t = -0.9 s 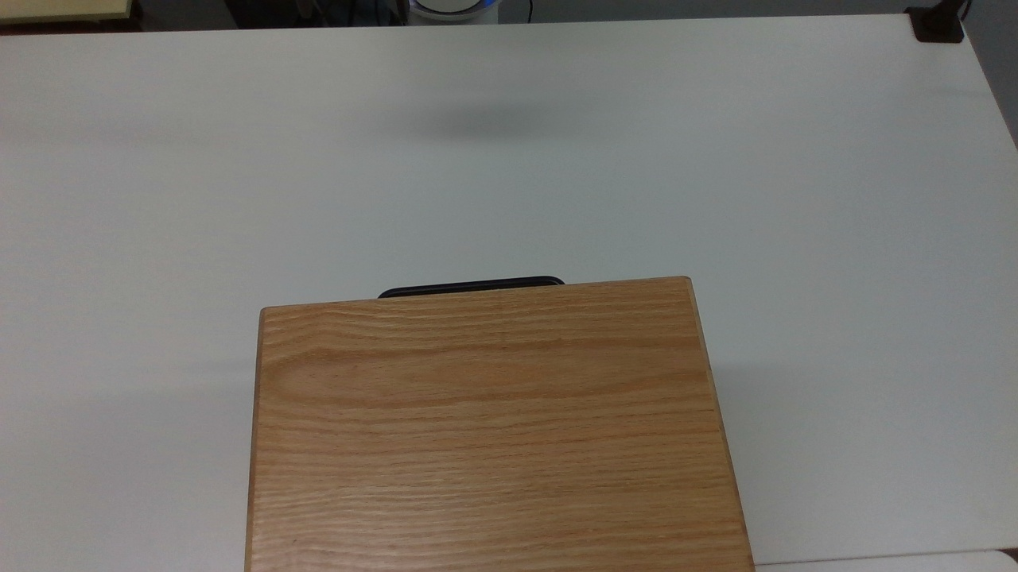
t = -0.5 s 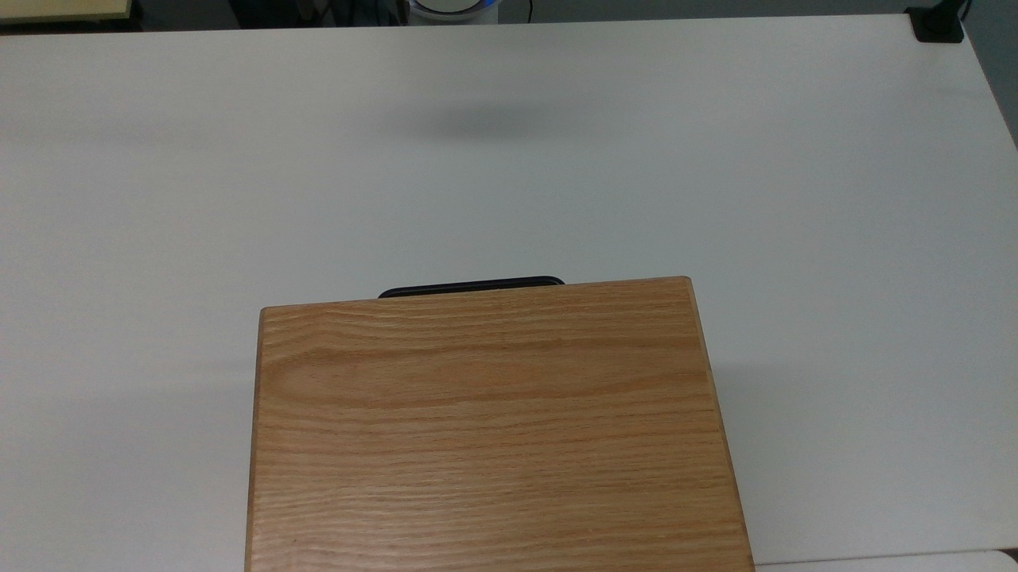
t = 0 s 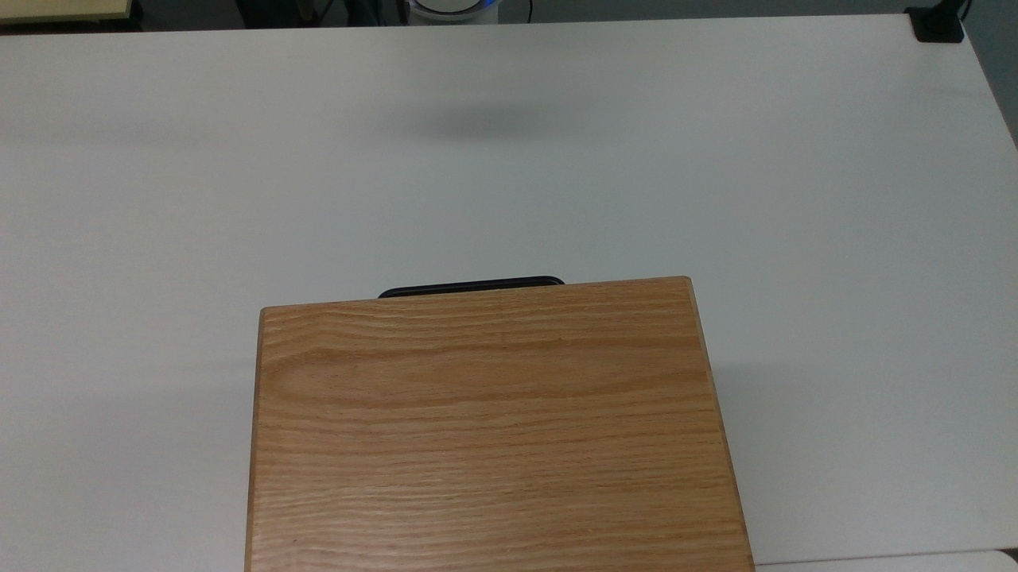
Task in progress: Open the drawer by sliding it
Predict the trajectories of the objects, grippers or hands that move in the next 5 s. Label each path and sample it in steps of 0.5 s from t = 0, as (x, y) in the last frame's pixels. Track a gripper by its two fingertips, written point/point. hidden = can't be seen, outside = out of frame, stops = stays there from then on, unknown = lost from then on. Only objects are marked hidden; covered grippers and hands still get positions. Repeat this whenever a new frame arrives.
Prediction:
wooden drawer with black handle: (487, 435) (487, 435) (487, 435) (487, 435) (487, 435) (487, 435) (485, 418) (478, 348) (468, 261) (465, 222) (468, 219)
gripper: (313, 25)/(402, 28) (315, 32)/(403, 36) (345, 89)/(425, 103) (412, 183)/(440, 223) (447, 261)/(459, 304) (459, 305)/(464, 320) (462, 308)/(464, 316) (452, 219)/(455, 226) (439, 145)/(443, 152) (438, 107)/(447, 116) (426, 60)/(470, 89)

